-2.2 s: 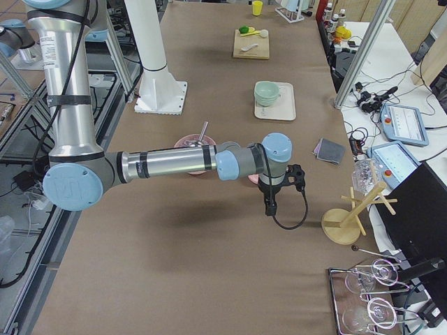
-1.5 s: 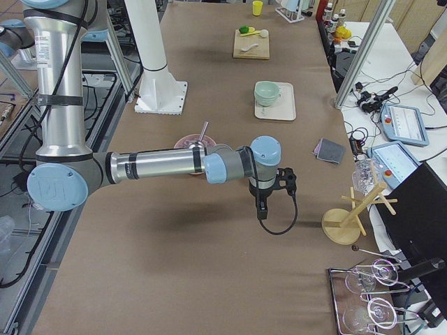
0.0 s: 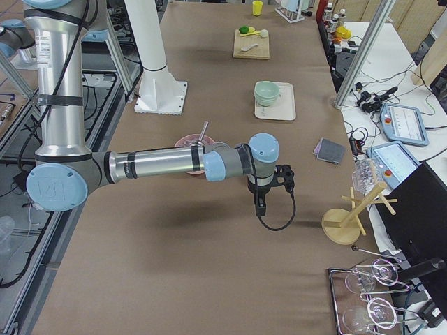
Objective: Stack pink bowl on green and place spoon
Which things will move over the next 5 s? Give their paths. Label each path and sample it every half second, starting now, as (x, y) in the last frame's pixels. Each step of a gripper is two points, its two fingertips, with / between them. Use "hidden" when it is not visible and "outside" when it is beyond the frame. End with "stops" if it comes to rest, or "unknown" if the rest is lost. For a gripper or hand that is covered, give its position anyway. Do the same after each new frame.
small pink bowl: hidden hidden (261, 172) (261, 172) (266, 161) (272, 132) (270, 103) (269, 85) stops
robot's left gripper: outside/(242, 3) outside/(243, 3) outside/(245, 2) outside/(247, 2) outside/(248, 1) (252, 5)/(253, 11) (253, 21)/(257, 27) (252, 27)/(257, 33) (250, 32)/(255, 39) (249, 41)/(254, 47) (249, 46)/(253, 50)
robot's right gripper: (255, 190)/(259, 212) (256, 173)/(258, 192) (260, 171)/(260, 187) (261, 177)/(261, 187) (261, 178)/(261, 179) (270, 138)/(269, 139) (266, 100)/(265, 101) (267, 89)/(267, 90) (265, 89)/(265, 89) (267, 84)/(263, 91) (269, 79)/(261, 92)

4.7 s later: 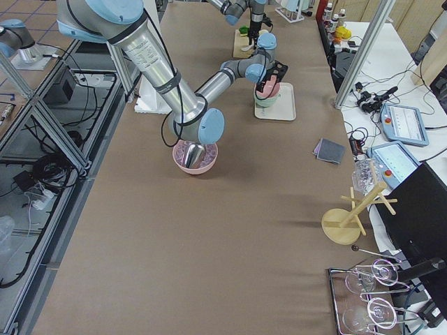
white spoon: (249, 47) (247, 49) (247, 49) (253, 51) (261, 59) (264, 70) (264, 82) (264, 94) stops
robot's left gripper: (249, 44)/(253, 49) (250, 47)/(252, 50) (250, 49)/(251, 50) (258, 51)/(258, 52) (266, 59)/(266, 59) (270, 70)/(270, 70) (273, 73)/(273, 73) (272, 72)/(275, 74) (271, 62)/(279, 65) (268, 35)/(271, 38) (256, 11)/(254, 16)
robot's right gripper: (268, 82)/(262, 92) (269, 79)/(261, 92) (269, 79)/(261, 92) (268, 89)/(261, 102) (271, 109)/(266, 124) (271, 130)/(267, 147) (270, 135)/(267, 152) (270, 135)/(267, 152) (272, 136)/(269, 153) (272, 153)/(272, 172) (265, 193)/(269, 214)

